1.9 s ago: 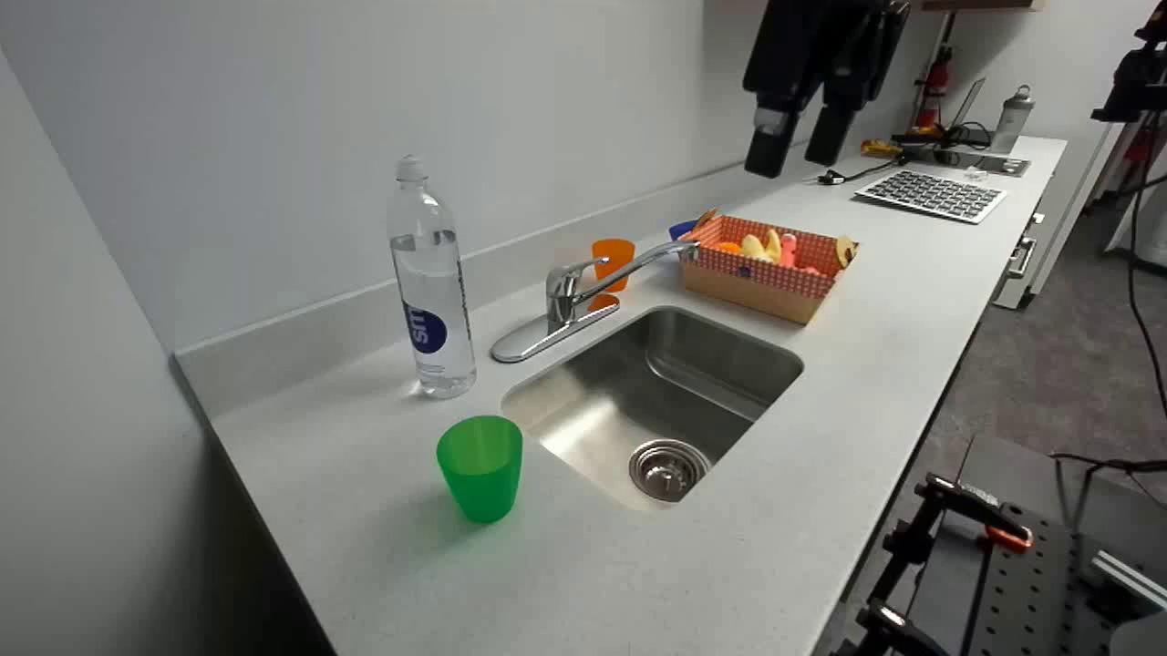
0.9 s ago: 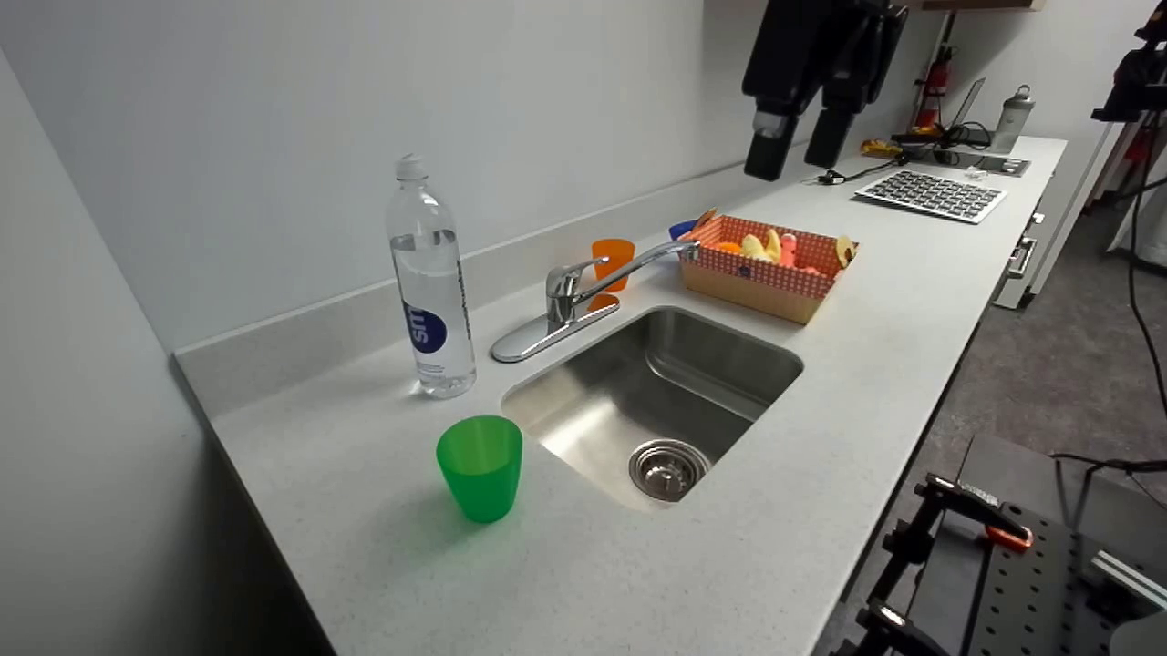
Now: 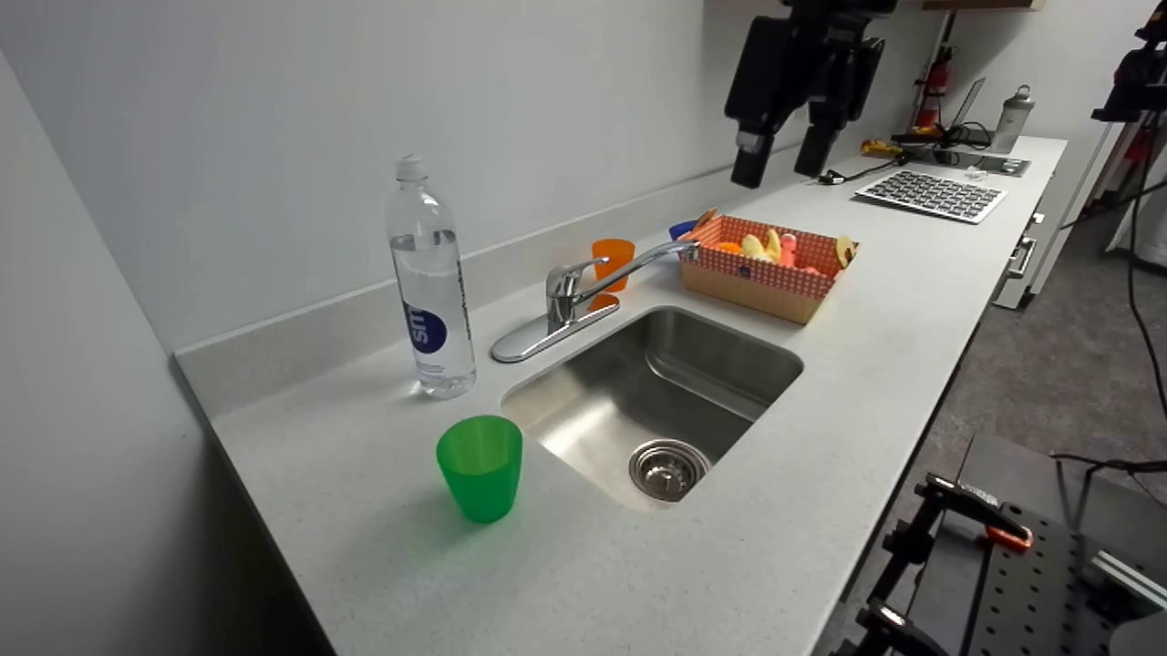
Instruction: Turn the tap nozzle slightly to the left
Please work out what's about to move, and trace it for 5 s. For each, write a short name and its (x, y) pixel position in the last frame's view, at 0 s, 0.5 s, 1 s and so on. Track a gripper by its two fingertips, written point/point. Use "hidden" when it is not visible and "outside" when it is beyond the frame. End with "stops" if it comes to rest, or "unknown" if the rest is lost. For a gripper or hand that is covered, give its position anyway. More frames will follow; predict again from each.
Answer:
gripper: (805, 173)/(748, 184) (810, 186)/(751, 198) (811, 185)/(750, 196) (798, 196)/(740, 208) (753, 197)/(699, 207) (719, 202)/(667, 213) (705, 216)/(654, 227) (699, 233)/(652, 244) (670, 249)/(651, 254) (656, 257)/(655, 257) (663, 241)/(662, 242)

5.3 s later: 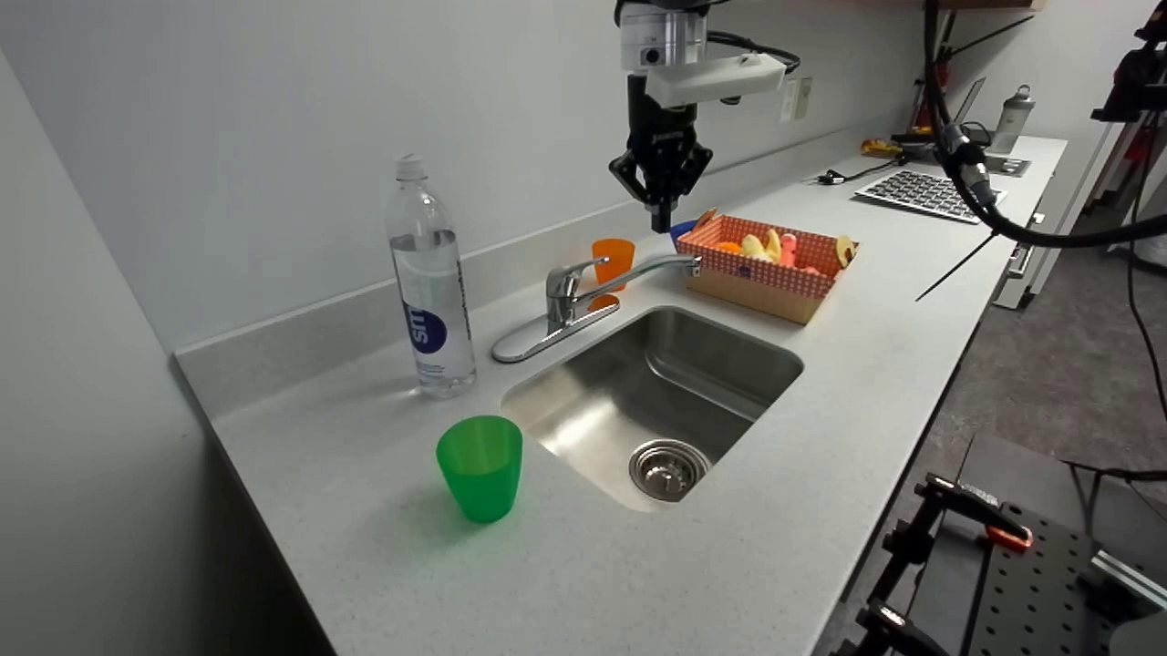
gripper: (662, 230)/(661, 230) (688, 223)/(687, 223) (701, 242)/(700, 243) (689, 264)/(688, 264) (660, 267)/(659, 268) (649, 273)/(648, 273) (694, 244)/(693, 244) (706, 277)/(705, 277) (680, 262)/(679, 263) (672, 261)/(671, 261) (686, 253)/(685, 253)

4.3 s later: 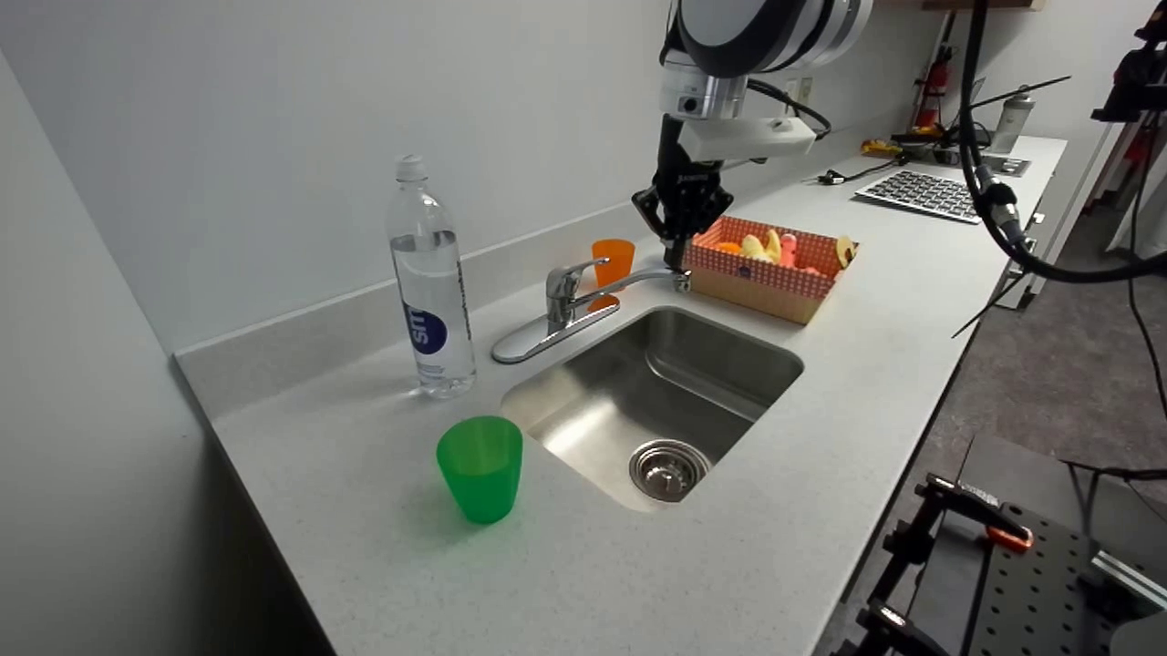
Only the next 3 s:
chrome tap nozzle: (631, 282) (631, 282) (631, 282) (629, 284) (617, 289) (607, 294) (604, 295)
gripper: (673, 263)/(672, 263) (680, 252)/(679, 252) (689, 270)/(688, 270) (690, 281)/(689, 281) (667, 292)/(666, 292) (636, 288)/(635, 288) (592, 254)/(591, 254)

